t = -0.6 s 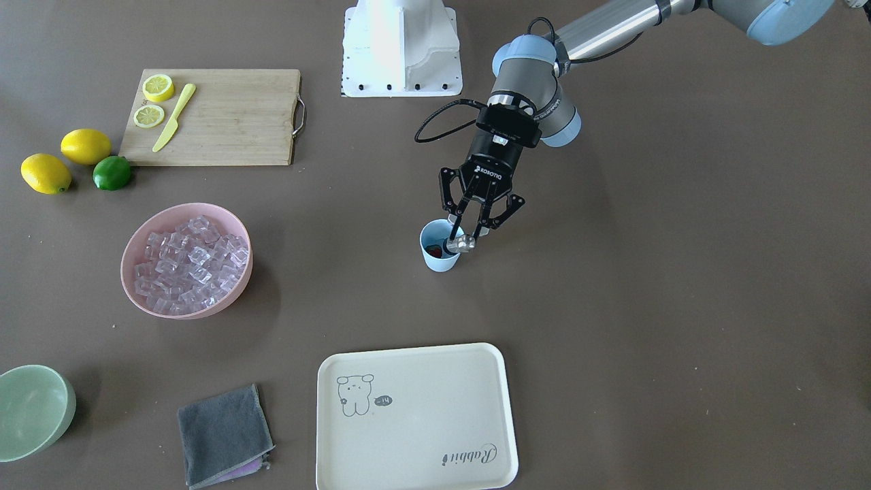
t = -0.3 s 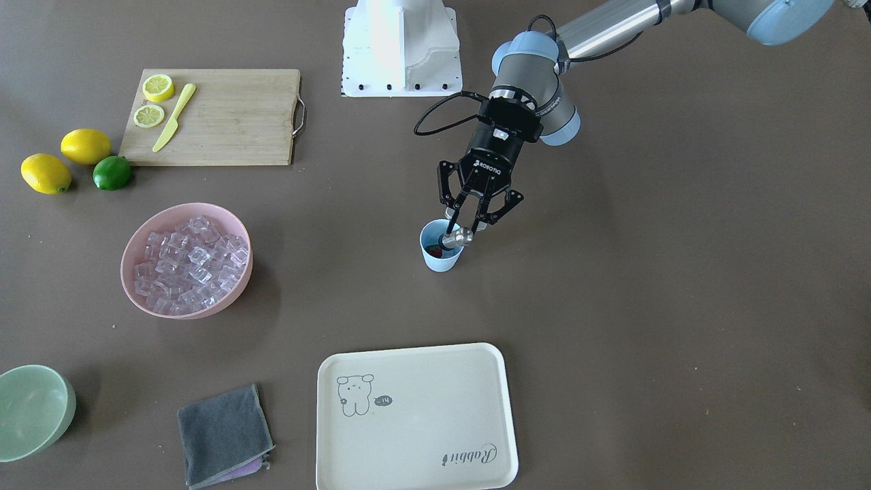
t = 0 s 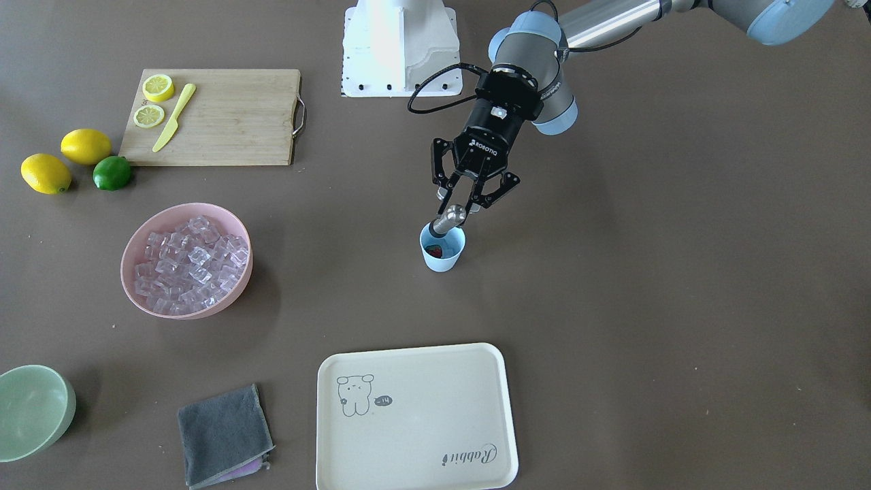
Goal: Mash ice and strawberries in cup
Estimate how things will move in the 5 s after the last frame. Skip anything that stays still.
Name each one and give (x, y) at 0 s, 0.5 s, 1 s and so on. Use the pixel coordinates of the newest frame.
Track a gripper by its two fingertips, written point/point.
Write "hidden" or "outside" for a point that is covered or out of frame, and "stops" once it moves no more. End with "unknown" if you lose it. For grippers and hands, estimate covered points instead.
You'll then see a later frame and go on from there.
steel muddler with black tip: (446, 222) (444, 227) (442, 232) (491, 233) (597, 232) (693, 225) (781, 212) (786, 215) (774, 222) (766, 227) (766, 227)
robot's left gripper: (455, 228)/(439, 220) (448, 232)/(432, 224) (453, 241)/(437, 234) (448, 238)/(431, 229) (551, 261)/(534, 251) (744, 241)/(732, 237) (802, 224)/(791, 225) (804, 224)/(792, 224) (822, 226)/(781, 223) outside/(848, 237) outside

